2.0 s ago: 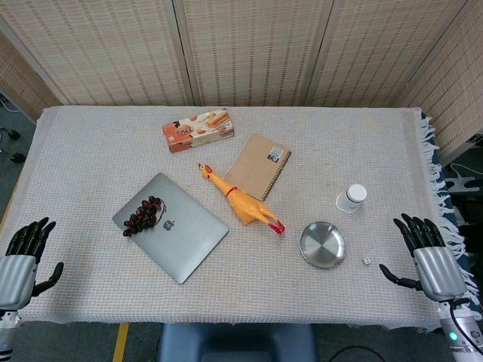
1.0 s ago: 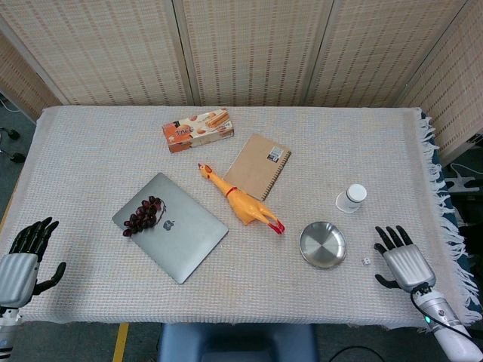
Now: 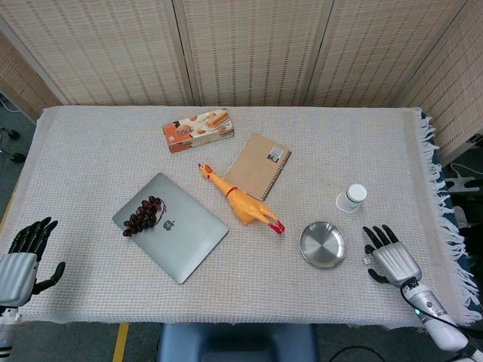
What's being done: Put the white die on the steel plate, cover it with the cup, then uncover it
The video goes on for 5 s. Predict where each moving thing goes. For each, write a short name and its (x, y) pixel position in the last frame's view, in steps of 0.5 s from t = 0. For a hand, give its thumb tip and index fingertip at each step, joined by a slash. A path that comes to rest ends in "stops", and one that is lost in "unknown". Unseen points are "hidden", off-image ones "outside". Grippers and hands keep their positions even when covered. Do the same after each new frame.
white die: (366, 261) (366, 261) (366, 261) (364, 258) (356, 249) (323, 239) (315, 242) stops
left robot hand: (63, 262)/(57, 222) (64, 263)/(58, 222) (64, 263)/(58, 221) (64, 262)/(58, 221) (66, 262)/(60, 222) (66, 262)/(60, 221) (66, 263)/(61, 222) (70, 263)/(65, 222) (72, 263)/(67, 222) stops
right robot hand: (369, 270)/(367, 250) (369, 267)/(364, 252) (368, 265)/(363, 253) (367, 262)/(362, 252) (358, 253)/(354, 243) (331, 239)/(325, 227) (347, 226)/(338, 195) (363, 212)/(355, 173) (358, 211)/(353, 178) (352, 208)/(348, 187) (352, 205)/(348, 185)

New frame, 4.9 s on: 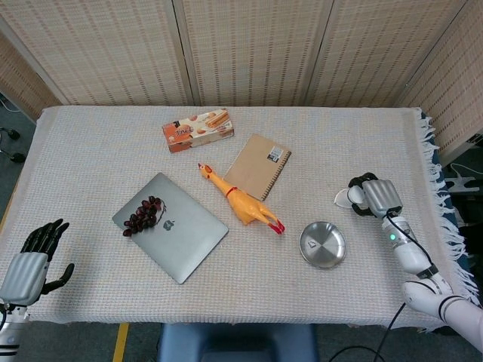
white paper cup: (349, 197) (344, 195) (331, 238) (320, 244) (322, 240) (325, 240) (329, 243) (331, 238) (331, 249) (327, 233) (326, 234)
left robot hand: (72, 264)/(69, 223) (72, 265)/(69, 224) (76, 266)/(73, 225) (75, 265)/(72, 225) (74, 264)/(71, 224) (73, 264)/(70, 223) (74, 264)/(72, 223) (76, 265)/(75, 224) (77, 265)/(75, 225) stops
right robot hand: (353, 205)/(349, 186) (348, 204)/(344, 183) (337, 246)/(327, 226) (326, 252)/(315, 232) (329, 248)/(318, 228) (331, 248)/(320, 228) (335, 250)/(324, 231) (335, 245)/(324, 225) (338, 256)/(327, 236) (332, 241)/(321, 221) (331, 242)/(320, 222)

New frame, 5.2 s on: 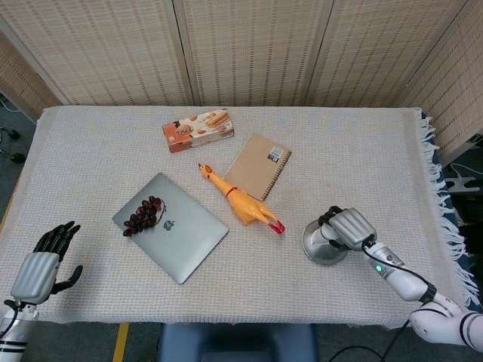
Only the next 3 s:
white paper cup: (326, 235) (330, 249) (330, 238) (343, 229) (362, 216) stops
right robot hand: (331, 242)/(319, 222) (336, 255)/(325, 236) (335, 246)/(324, 226) (350, 237)/(341, 217) (366, 225)/(359, 203) (375, 230)/(366, 195) (402, 246)/(402, 204)

